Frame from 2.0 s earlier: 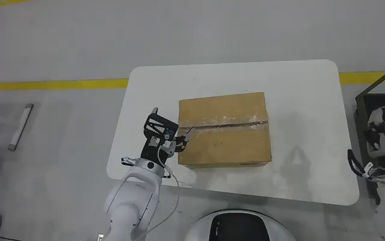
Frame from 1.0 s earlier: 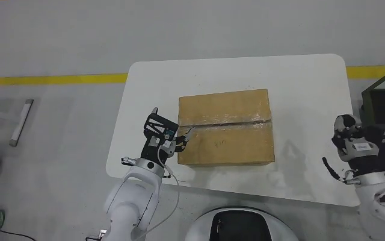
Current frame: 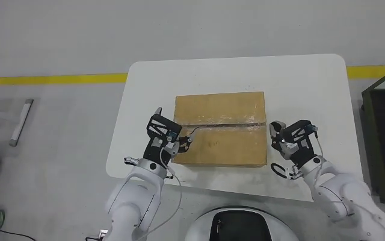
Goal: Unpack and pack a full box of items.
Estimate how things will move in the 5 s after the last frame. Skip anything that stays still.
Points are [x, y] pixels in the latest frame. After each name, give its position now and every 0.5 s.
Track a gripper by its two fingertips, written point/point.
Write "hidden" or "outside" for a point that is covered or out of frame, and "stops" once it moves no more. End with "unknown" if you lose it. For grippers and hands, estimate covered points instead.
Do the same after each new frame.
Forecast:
clear packing tape strip: [220, 125] [220, 125] [220, 125] [215, 126] [190, 125] [152, 115] hidden hidden hidden hidden hidden
robot's left gripper: [156, 109]/[199, 131] [214, 110]/[244, 148] [224, 109]/[246, 141] [232, 118]/[236, 123] [211, 104]/[211, 104] [124, 96]/[125, 96] [108, 110]/[116, 111] [68, 118]/[112, 121] [102, 100]/[148, 113] [189, 100]/[215, 132] [187, 90]/[212, 119]
robot's right gripper: [268, 125]/[269, 125] [314, 118]/[315, 118] [324, 120]/[324, 120] [324, 120]/[325, 120] [324, 117]/[324, 117] [315, 112]/[316, 112] [306, 110]/[306, 110] [262, 128]/[262, 128] [281, 111]/[281, 111] [329, 108]/[330, 108] [331, 112]/[332, 112]

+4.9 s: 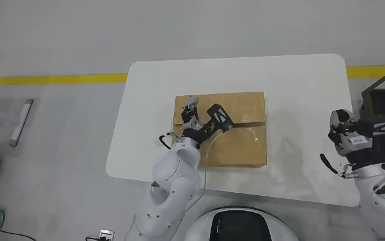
brown cardboard box: [220, 130] [219, 122] [219, 117] [219, 117] [219, 117] [219, 117] [219, 118] [220, 122] [221, 124] [217, 112] [218, 112]
robot's left gripper: [189, 96]/[212, 125] [187, 51]/[214, 83] [202, 43]/[218, 76] [169, 52]/[202, 83] [126, 102]/[171, 124] [125, 104]/[170, 125] [125, 104]/[170, 125] [125, 104]/[170, 125] [125, 104]/[170, 125] [128, 87]/[177, 110] [160, 107]/[197, 139]
robot's right gripper: [331, 111]/[332, 111] [331, 112]/[332, 111] [336, 113]/[337, 113] [309, 124]/[309, 124] [295, 141]/[295, 141] [264, 139]/[280, 115] [252, 139]/[261, 121] [255, 155]/[259, 140] [254, 153]/[255, 152] [263, 136]/[264, 136] [265, 143]/[265, 142]

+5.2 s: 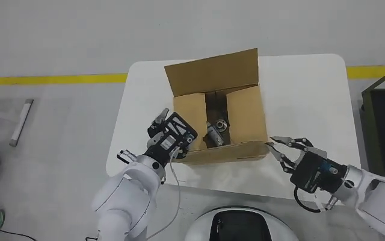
brown cardboard box: [218, 112] [218, 114] [221, 124] [220, 124] [214, 126] [213, 127] [213, 127] [211, 126] stops
robot's left gripper: [160, 109]/[195, 142] [164, 113]/[197, 149] [158, 112]/[192, 146] [156, 110]/[192, 144] [162, 113]/[196, 146] [185, 118]/[210, 149] [180, 116]/[196, 130] [170, 105]/[177, 110] [110, 85]/[150, 106] [102, 95]/[140, 112] [91, 79]/[140, 97]
robot's right gripper: [265, 145]/[270, 137] [279, 126]/[287, 114] [253, 165]/[253, 165] [286, 125]/[287, 124] [276, 132]/[276, 132] [325, 127]/[326, 127] [317, 129]/[317, 128] [286, 122]/[287, 121] [251, 122]/[251, 122] [245, 121]/[245, 121] [281, 105]/[281, 105]

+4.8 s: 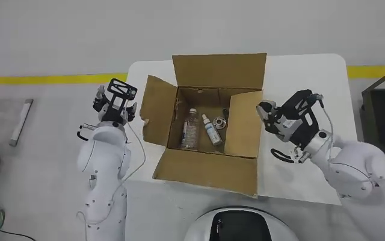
brown cardboard box: [209, 124] [211, 124] [211, 124] [211, 124] [211, 124] [211, 124] [213, 125] [218, 126] [223, 127] [228, 128] [231, 129]
small white spray bottle: [212, 130] [212, 130] [212, 130] [212, 130] [212, 130] [212, 130] [213, 131] [216, 133] [219, 135] [223, 136] [224, 136]
robot's left gripper: [95, 89]/[137, 106] [147, 87]/[191, 115] [202, 116]/[235, 152] [215, 127]/[249, 151] [227, 133]/[259, 146] [221, 129]/[251, 139] [227, 135]/[256, 145] [231, 137]/[260, 148] [236, 136]/[265, 147] [249, 135]/[279, 148] [274, 141]/[310, 166]
robot's right gripper: [255, 107]/[256, 107] [311, 117]/[311, 116] [316, 126]/[317, 126] [309, 130]/[309, 130] [299, 132]/[299, 132] [296, 134]/[296, 134] [289, 141]/[317, 126] [288, 146]/[324, 128] [290, 145]/[327, 127] [295, 141]/[333, 126] [336, 124]/[361, 123]

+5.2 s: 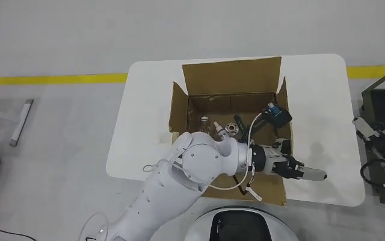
brown cardboard box: [232, 129] [232, 129] [233, 129] [233, 129] [235, 129] [236, 129] [234, 133] [238, 133] [249, 132] stops
small white spray bottle: [224, 136] [224, 136] [224, 136] [224, 136] [224, 136] [224, 136] hidden [224, 141] [235, 137] stops
robot's left gripper: [287, 148]/[327, 180] [290, 151]/[331, 181] [288, 151]/[327, 179] [291, 157]/[331, 188] [291, 156]/[331, 186] [284, 148]/[322, 180] [216, 114]/[254, 136] [200, 110]/[234, 135] [200, 110]/[234, 135] [193, 107]/[228, 129] [167, 104]/[205, 119]
robot's right gripper: [354, 121]/[366, 126] [358, 114]/[362, 115] [341, 118]/[357, 113] [339, 116]/[357, 111] [301, 110]/[324, 105] [305, 112]/[307, 112] [303, 123]/[303, 123] [313, 121]/[313, 121] [326, 121]/[326, 121] [329, 122]/[329, 122] [326, 124]/[326, 124]

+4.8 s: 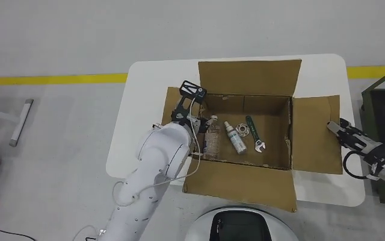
robot's left gripper: [177, 104]/[214, 122] [163, 109]/[200, 121] [169, 104]/[207, 118] [209, 107]/[247, 136] [219, 118]/[254, 147] [223, 120]/[260, 147] [208, 119]/[243, 135] [202, 127]/[234, 140] [197, 132]/[231, 144] [199, 135]/[226, 144] [203, 139]/[219, 144]
robot's right gripper: [327, 123]/[327, 123] [324, 125]/[325, 125] [326, 119]/[333, 120] [372, 104]/outside [382, 100]/outside [381, 95]/[382, 95] [373, 95]/[374, 95] [370, 96]/[370, 96] stops

